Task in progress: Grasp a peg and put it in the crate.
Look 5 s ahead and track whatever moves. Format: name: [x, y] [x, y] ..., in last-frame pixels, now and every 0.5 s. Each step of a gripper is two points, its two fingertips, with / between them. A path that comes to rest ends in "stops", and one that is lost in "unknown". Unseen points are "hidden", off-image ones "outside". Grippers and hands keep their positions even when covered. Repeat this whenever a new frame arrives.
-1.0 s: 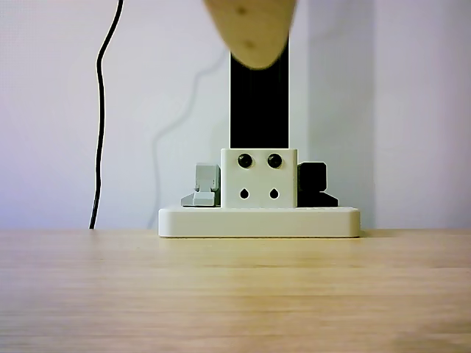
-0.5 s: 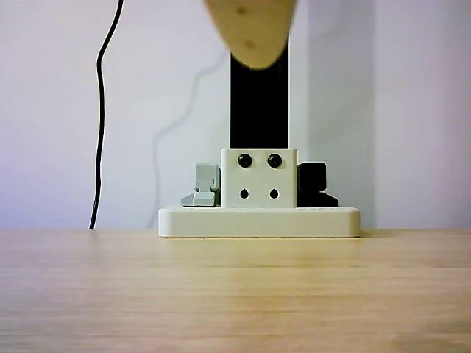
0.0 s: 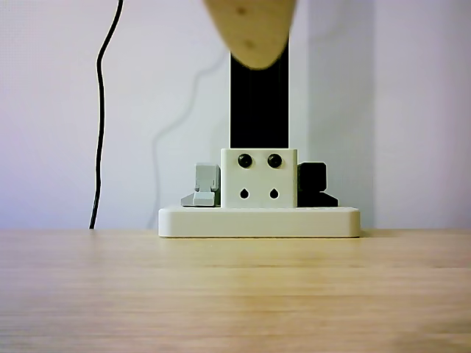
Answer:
blue clothes peg: hidden hidden hidden hidden hidden hidden hidden [132, 281] [230, 279] [247, 280] [264, 281]
white robot gripper: [255, 65]/[257, 68] [255, 65]/[257, 68] [255, 65]/[257, 68] [255, 65]/[257, 68] [257, 92]/[259, 96] [266, 220]/[277, 228] [281, 258]/[312, 279] [258, 156]/[303, 164] [188, 211]/[297, 213] [187, 239]/[296, 248] [189, 270]/[296, 280]

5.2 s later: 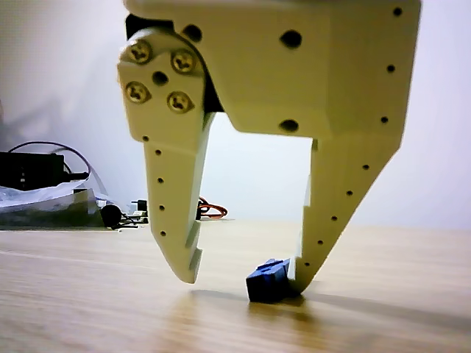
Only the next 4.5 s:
blue clothes peg: [271, 281] [269, 189] [272, 74] [272, 113] [274, 144] [278, 168] hidden hidden hidden hidden
white robot gripper: [191, 282]/[296, 293] [218, 191]/[295, 201] [250, 78]/[296, 87] [252, 114]/[293, 122] [257, 125]/[293, 132] [264, 120]/[293, 126] outside outside [258, 69]/[260, 74] [258, 79]/[260, 83]

